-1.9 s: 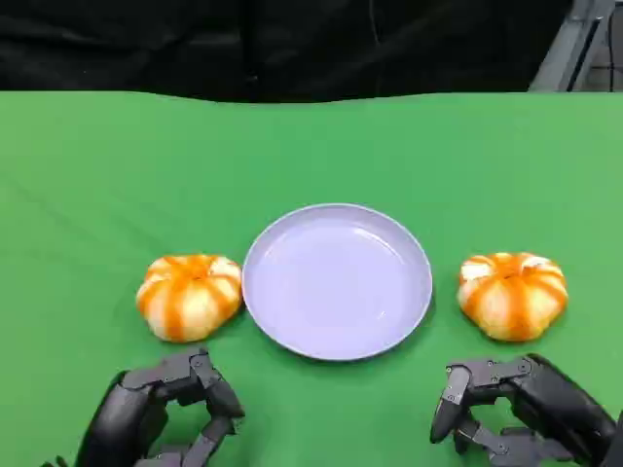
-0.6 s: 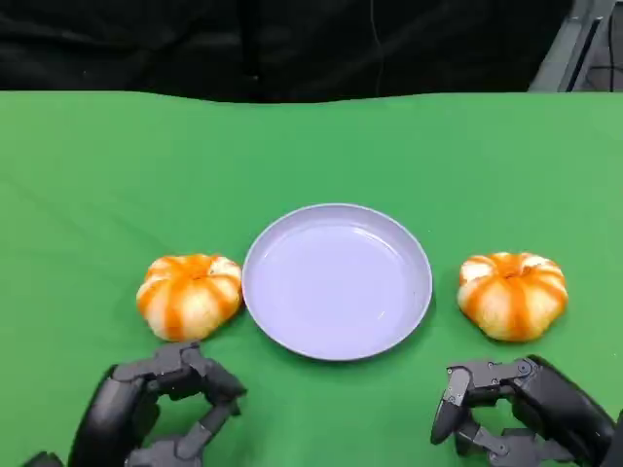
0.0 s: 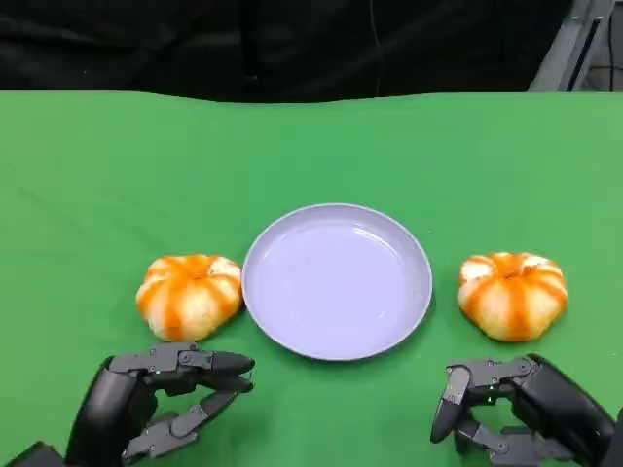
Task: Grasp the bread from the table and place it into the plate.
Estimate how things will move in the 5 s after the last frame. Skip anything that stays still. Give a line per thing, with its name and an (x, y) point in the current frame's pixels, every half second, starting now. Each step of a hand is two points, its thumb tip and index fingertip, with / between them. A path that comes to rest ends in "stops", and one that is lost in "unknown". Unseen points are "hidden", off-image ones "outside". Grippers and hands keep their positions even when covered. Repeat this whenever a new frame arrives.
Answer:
left robot hand: (237, 392)/(254, 364) (230, 384)/(245, 346) (224, 376)/(235, 328) (222, 373)/(230, 317) (220, 371)/(225, 309) (210, 356)/(204, 268) (212, 357)/(206, 267) (216, 359)/(214, 266) (214, 352)/(215, 263) (212, 346)/(216, 259) (211, 341)/(217, 261)

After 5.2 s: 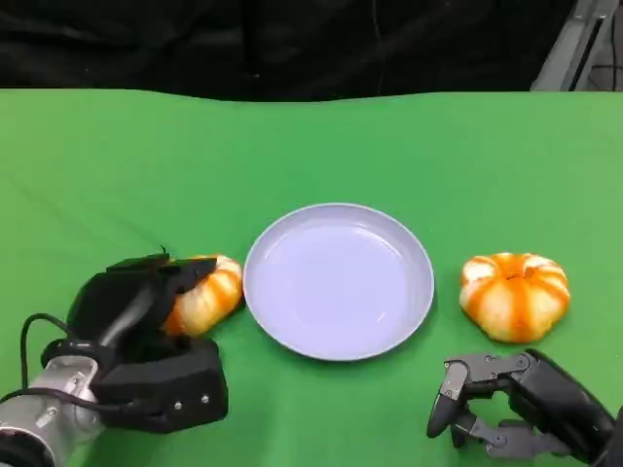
orange-striped round bread: (192, 295) (193, 293) (192, 291) (190, 289) (187, 282) (180, 261) (193, 231) (241, 211) (298, 243) (330, 242) (338, 252)
left robot hand: (211, 340)/(217, 263) (210, 336)/(219, 262) (206, 332)/(220, 266) (204, 327)/(219, 267) (201, 320)/(213, 262) (194, 301)/(204, 242) (205, 276)/(215, 216) (245, 260)/(262, 199) (296, 291)/(322, 233) (328, 285)/(355, 228) (332, 291)/(364, 235)
right robot hand: (453, 417)/(430, 436) (452, 416)/(429, 435) (452, 416)/(429, 435) (452, 416)/(429, 435) (452, 416)/(429, 435) (452, 417)/(430, 436) (452, 418)/(429, 437) (450, 417)/(427, 436) (448, 417)/(425, 436) (444, 417)/(421, 436) (440, 419)/(417, 438)

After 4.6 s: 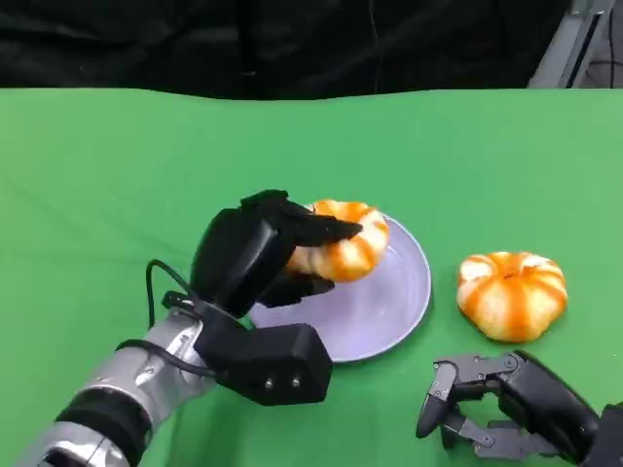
orange-striped round bread: (336, 241) (338, 254) (341, 268) (344, 280) (351, 287) (357, 294) stops
left robot hand: (334, 284)/(362, 228) (331, 293)/(365, 237) (328, 302)/(367, 247) (329, 305)/(368, 247) (341, 282)/(365, 210) (353, 260)/(362, 173) (328, 227)/(330, 127) (298, 224)/(297, 128) (266, 230)/(264, 141) (226, 264)/(217, 174) (212, 307)/(202, 221)
right robot hand: (443, 417)/(420, 436) (440, 420)/(416, 439) (437, 422)/(413, 441) (434, 424)/(410, 444) (435, 426)/(410, 445) (435, 427)/(411, 447) (437, 429)/(412, 448) (438, 429)/(414, 449) (439, 430)/(415, 449) stops

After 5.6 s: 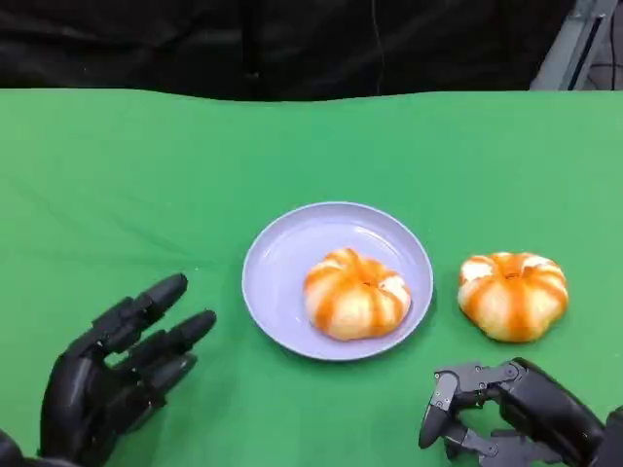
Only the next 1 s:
left robot hand: (195, 358)/(185, 277) (204, 388)/(215, 333) (214, 419)/(245, 388)

